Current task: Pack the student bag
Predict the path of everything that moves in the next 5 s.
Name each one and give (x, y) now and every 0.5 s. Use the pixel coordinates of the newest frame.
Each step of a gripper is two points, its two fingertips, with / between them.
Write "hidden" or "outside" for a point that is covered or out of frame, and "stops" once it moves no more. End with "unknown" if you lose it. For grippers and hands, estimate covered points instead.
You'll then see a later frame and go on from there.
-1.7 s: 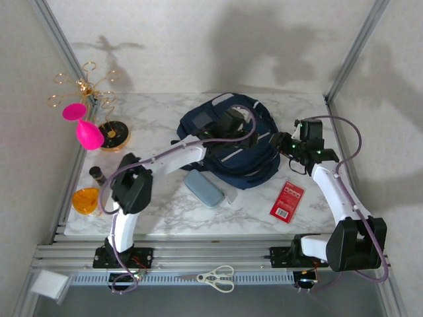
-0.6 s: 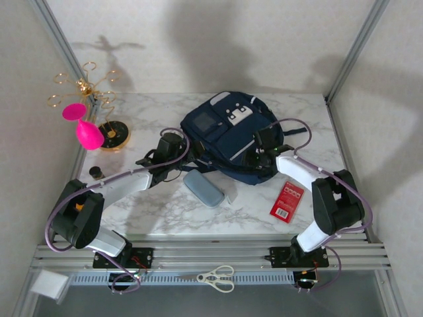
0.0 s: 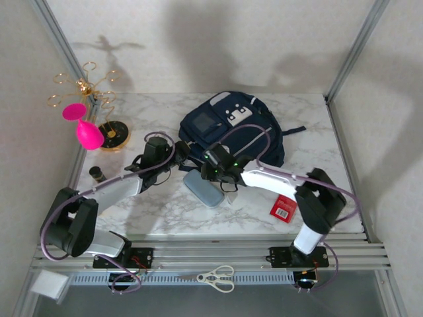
navy blue backpack: (232, 133) (237, 130) (239, 128) (239, 128) (239, 128) (240, 128) (240, 129) (240, 129) (239, 127) (234, 124) (232, 124)
left gripper: (187, 144)/(190, 150) (188, 145)/(191, 151) (188, 145)/(192, 151) (189, 146)/(192, 152) (191, 145)/(195, 151) (197, 144)/(200, 150) (202, 143)/(206, 148) (210, 145)/(213, 150) (208, 140)/(211, 145) (202, 134)/(206, 141) (215, 153)/(211, 167)
right gripper: (202, 176)/(203, 166) (210, 170)/(211, 162) (207, 163)/(208, 157) (196, 156)/(196, 150) (200, 154)/(200, 149) (205, 158)/(205, 152) (210, 161)/(210, 155) (214, 162)/(214, 156) (222, 168)/(222, 162) (223, 172)/(224, 166) (222, 174)/(223, 168)

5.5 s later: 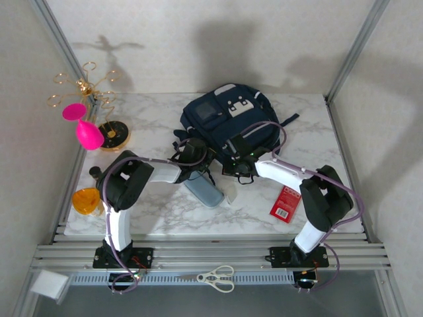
navy blue backpack: (231, 123) (214, 127) stops
left gripper: (213, 150)/(215, 155) (177, 130)/(180, 135) (184, 138)/(187, 144) (191, 145)/(195, 151) (185, 146)/(189, 152) (185, 147)/(189, 153) (189, 151)/(190, 158) (193, 155)/(191, 165) (198, 153)/(200, 160) (188, 147)/(192, 152) (194, 147)/(196, 154)
right gripper: (222, 174)/(223, 168) (237, 172)/(238, 166) (222, 166)/(223, 158) (207, 163)/(208, 153) (196, 172)/(196, 161) (198, 172)/(198, 164) (200, 170)/(200, 163) (201, 168)/(201, 161) (203, 168)/(203, 162) (216, 166)/(216, 160) (219, 165)/(219, 160)

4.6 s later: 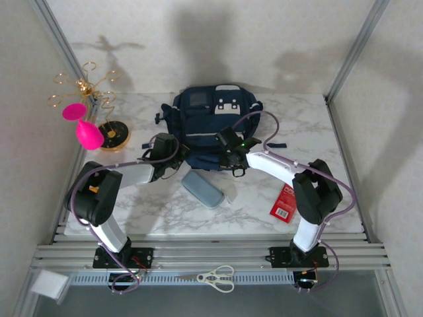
navy blue backpack: (213, 125) (213, 125) (212, 125) (212, 125) (200, 126) (196, 127) (196, 127) (196, 127) (196, 127) (195, 127) (190, 127)
left gripper: (186, 145)/(190, 151) (196, 148)/(198, 155) (206, 150)/(206, 158) (216, 153)/(214, 162) (184, 146)/(184, 153) (171, 144)/(172, 148) (171, 143)/(172, 147) (171, 142)/(172, 147) (170, 142)/(172, 146) (167, 141)/(168, 146) (156, 142)/(157, 147)
right gripper: (219, 165)/(219, 159) (219, 166)/(219, 160) (219, 166)/(219, 160) (218, 166)/(218, 160) (229, 155)/(229, 149) (230, 155)/(230, 148) (225, 161)/(224, 154) (219, 168)/(217, 161) (218, 165)/(216, 158) (226, 162)/(222, 154) (242, 160)/(242, 150)

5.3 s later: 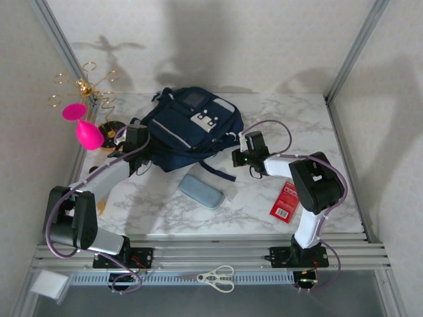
navy blue backpack: (189, 127) (189, 129) (188, 129) (188, 129) (189, 130) (189, 134) (189, 136) (189, 137) (190, 137) (191, 137) (194, 136)
left gripper: (155, 142)/(156, 147) (161, 134)/(162, 144) (187, 136)/(186, 147) (198, 136)/(199, 146) (208, 138)/(209, 149) (216, 144)/(215, 155) (221, 147)/(218, 157) (223, 146)/(220, 156) (223, 143)/(220, 154) (220, 144)/(217, 154) (214, 148)/(212, 156)
right gripper: (233, 164)/(233, 153) (223, 135)/(225, 125) (217, 128)/(219, 120) (218, 129)/(220, 122) (219, 133)/(220, 126) (221, 140)/(220, 133) (223, 145)/(222, 138) (225, 146)/(224, 139) (226, 144)/(226, 137) (225, 146)/(223, 137) (220, 153)/(217, 143)

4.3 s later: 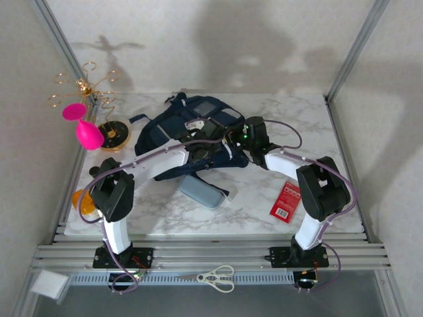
navy blue backpack: (190, 137) (193, 136) (195, 136) (196, 136) (201, 135) (210, 133) (217, 133) (219, 133) (224, 134) (233, 134) (233, 134)
light blue pencil case: (201, 192) (202, 192) (203, 193) (204, 193) (207, 195) (217, 199) (221, 202) (221, 202) (224, 203) (229, 204) (229, 204)
left gripper: (222, 142)/(219, 153) (216, 146)/(214, 155) (211, 150)/(209, 158) (207, 153)/(205, 160) (205, 154)/(203, 161) (207, 154)/(205, 160) (210, 152)/(209, 158) (209, 152)/(207, 158) (205, 146)/(204, 151) (200, 134)/(200, 139) (198, 138)/(198, 143)
right gripper: (227, 143)/(226, 135) (222, 150)/(219, 140) (218, 157)/(213, 146) (213, 162)/(208, 150) (220, 153)/(215, 145) (240, 141)/(232, 130) (236, 152)/(224, 136) (228, 157)/(219, 143) (240, 146)/(232, 136) (262, 133)/(252, 124) (249, 143)/(234, 124)

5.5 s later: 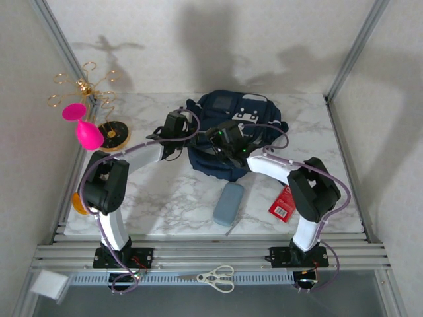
navy blue backpack: (233, 133) (231, 131) (233, 131) (241, 132) (242, 132) (242, 132) (245, 131) stops
left gripper: (197, 138)/(196, 143) (185, 138)/(185, 143) (192, 140)/(192, 146) (207, 139)/(206, 144) (212, 142)/(211, 147) (210, 139)/(209, 145) (211, 136)/(215, 145) (215, 132)/(221, 140) (219, 126)/(222, 131) (214, 131)/(217, 135) (207, 133)/(211, 138)
right gripper: (217, 155)/(206, 135) (211, 143)/(204, 131) (237, 123)/(229, 115) (251, 136)/(238, 122) (227, 143)/(215, 125) (227, 139)/(220, 127) (237, 128)/(231, 120) (242, 125)/(234, 116) (241, 125)/(234, 116) (239, 123)/(232, 114) (237, 122)/(230, 114)

